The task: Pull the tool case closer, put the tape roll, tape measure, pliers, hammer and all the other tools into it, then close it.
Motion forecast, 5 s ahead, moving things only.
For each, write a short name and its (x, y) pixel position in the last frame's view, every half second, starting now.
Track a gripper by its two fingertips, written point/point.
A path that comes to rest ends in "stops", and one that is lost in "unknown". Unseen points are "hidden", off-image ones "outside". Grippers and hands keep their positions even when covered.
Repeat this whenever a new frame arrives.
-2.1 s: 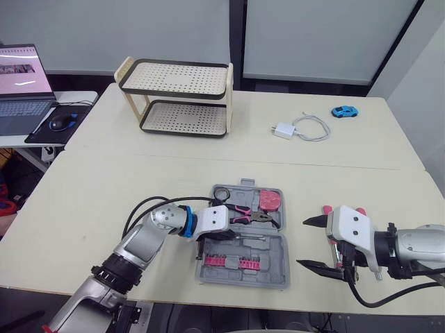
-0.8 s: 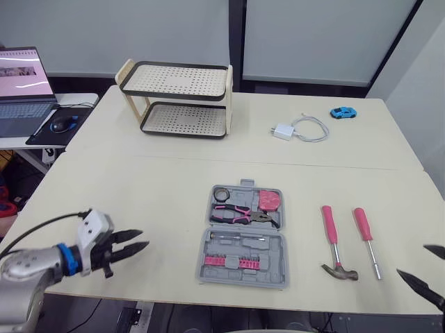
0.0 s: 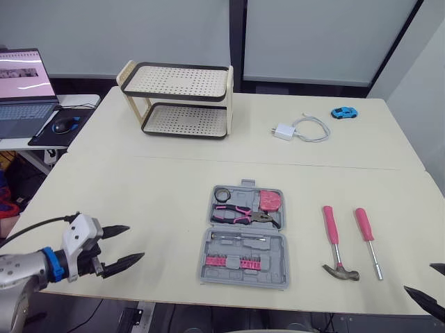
pink-handled hammer: (334, 243) (334, 243) (334, 243) (335, 238) (335, 232) (305, 231) (255, 246) (243, 250) stops
left gripper: (130, 228)/(145, 253) (197, 212)/(195, 253) (214, 217)/(206, 262) (209, 214)/(202, 258) (203, 212)/(197, 254) (190, 217)/(184, 259) (179, 228)/(173, 269) (179, 231)/(172, 271) (181, 230)/(174, 271) stops
right gripper: (429, 264)/(403, 286) (378, 242)/(349, 259) (346, 243)/(327, 251) (345, 240)/(332, 246) (344, 237)/(337, 241) (315, 235)/(311, 239) (269, 244)/(268, 249) (257, 247)/(257, 252) (253, 247)/(253, 251) (249, 245)/(248, 249) (252, 248)/(252, 251)

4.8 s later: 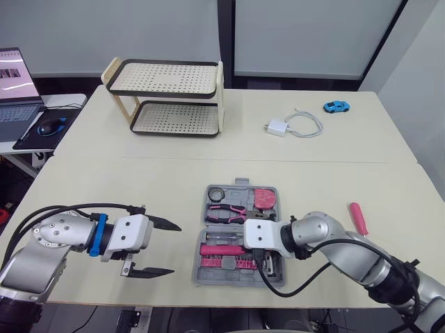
pink-handled screwdriver: (366, 240) (366, 240) (366, 240) (366, 240) (366, 240) (366, 240) (366, 240) (366, 240) (366, 240) (369, 241) (323, 247)
left gripper: (182, 230)/(175, 271) (182, 229)/(176, 269) (159, 213)/(166, 245) (137, 217)/(155, 239) (115, 234)/(141, 245) (139, 230)/(158, 248) (174, 221)/(182, 251) (209, 211)/(206, 253) (222, 213)/(215, 258) (220, 214)/(213, 258) (198, 226)/(189, 269)
right gripper: (250, 248)/(250, 251) (254, 248)/(254, 252) (280, 218)/(279, 220) (339, 223)/(331, 226) (420, 253)/(399, 256) (423, 252)/(399, 255) (406, 243)/(381, 247) (390, 235)/(364, 238) (376, 230)/(353, 232) (368, 232)/(361, 234) (319, 240)/(315, 246)

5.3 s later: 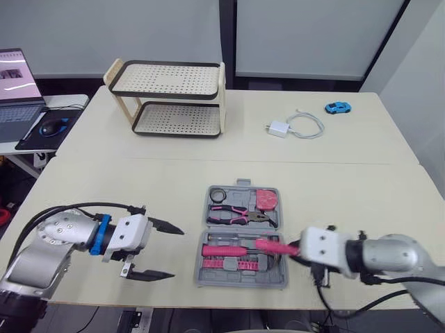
pink-handled screwdriver: (295, 250) (245, 277) (241, 275) (241, 275) (240, 275) (240, 274) (241, 274) (241, 273) (241, 273) (242, 274) (242, 279)
left gripper: (185, 234)/(175, 275) (174, 254)/(159, 299) (177, 256)/(163, 301) (177, 253)/(164, 297) (178, 249)/(166, 294) (175, 238)/(169, 275) (171, 221)/(175, 248) (181, 221)/(185, 233) (199, 226)/(200, 228) (210, 225)/(210, 227) (210, 228)/(210, 230)
right gripper: (289, 245)/(288, 253) (245, 273)/(244, 280) (241, 271)/(240, 277) (240, 271)/(240, 276) (240, 271)/(239, 275) (256, 261)/(255, 264) (282, 243)/(281, 245) (290, 234)/(290, 237) (285, 231)/(285, 234) (278, 229)/(278, 231) (276, 231)/(276, 233)

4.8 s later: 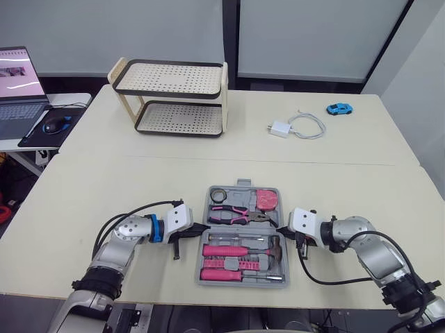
grey tool case: (244, 237) (244, 243) (245, 248) (245, 252) (245, 252) (245, 252) (246, 252) (247, 252) (247, 252) (247, 252) (242, 252)
pink-handled hammer: (243, 251) (243, 258) (244, 264) (244, 268) (244, 268) (244, 268) (245, 268) (246, 268) (246, 268) (246, 268) (242, 268)
pink-handled screwdriver: (242, 276) (242, 283) (243, 291) (243, 295) (243, 295) (244, 295) (244, 295) (245, 295) (245, 295) (245, 295) (241, 296)
black tape roll: (218, 196) (219, 200) (219, 204) (219, 207) (219, 207) (219, 207) (220, 207) (220, 207) (220, 207) (220, 207) (215, 207)
pink tape measure: (268, 200) (268, 204) (269, 209) (269, 212) (269, 212) (269, 212) (270, 212) (271, 212) (271, 212) (271, 212) (265, 211)
pink and black pliers: (241, 216) (241, 221) (241, 226) (241, 229) (241, 229) (241, 229) (242, 229) (242, 229) (243, 229) (243, 229) (238, 230)
clear tester screwdriver: (236, 238) (237, 244) (237, 250) (238, 253) (238, 253) (238, 253) (238, 253) (239, 253) (239, 253) (239, 253) (235, 254)
left gripper: (210, 226)/(210, 228) (210, 232)/(210, 234) (210, 237)/(210, 239) (207, 250)/(207, 252) (216, 270)/(216, 272) (240, 277)/(240, 279) (239, 279)/(239, 282) (239, 281)/(238, 284) (238, 282)/(238, 284) (238, 283)/(238, 286) (236, 285)/(235, 288)
right gripper: (276, 229)/(276, 231) (277, 235)/(277, 237) (278, 240)/(278, 242) (289, 242)/(289, 244) (302, 240)/(301, 242) (299, 237)/(297, 241) (301, 230)/(293, 242) (302, 224)/(288, 243) (295, 206)/(277, 220) (282, 216)/(270, 217) (266, 214)/(258, 210)

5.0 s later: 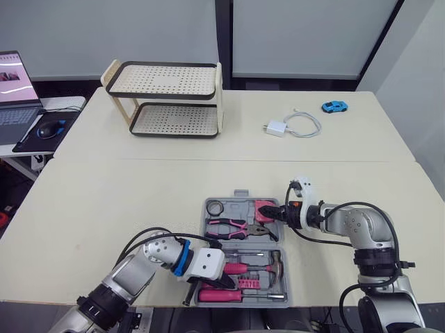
grey tool case: (242, 252) (239, 252) (237, 251) (235, 252) (234, 254) (236, 260) (239, 271) (241, 275) (245, 274) (252, 274) (254, 276)
black tape roll: (215, 207) (206, 208) (200, 208) (198, 211) (197, 217) (196, 224) hidden hidden hidden hidden hidden
pink tape measure: (265, 211) (258, 207) (255, 206) (256, 207) (260, 212) (263, 220) hidden hidden hidden hidden hidden
pink and black pliers: (238, 230) (231, 230) (227, 230) (225, 230) (225, 232) (225, 235) hidden hidden hidden hidden hidden
left gripper: (236, 285)/(235, 288) (234, 288)/(233, 290) (232, 289)/(231, 292) (227, 288)/(227, 291) (214, 285)/(213, 287) (185, 282)/(185, 285) (165, 276)/(165, 279) (176, 273)/(176, 275) (197, 265)/(197, 268) (206, 261)/(206, 264) (208, 263)/(207, 265)
right gripper: (266, 214)/(258, 210) (260, 211)/(252, 207) (255, 207)/(247, 205) (254, 200)/(243, 208) (253, 197)/(242, 217) (254, 210)/(246, 238) (277, 238)/(278, 279) (298, 250)/(300, 281) (295, 254)/(297, 276) (296, 257)/(298, 280) (298, 258)/(300, 281)

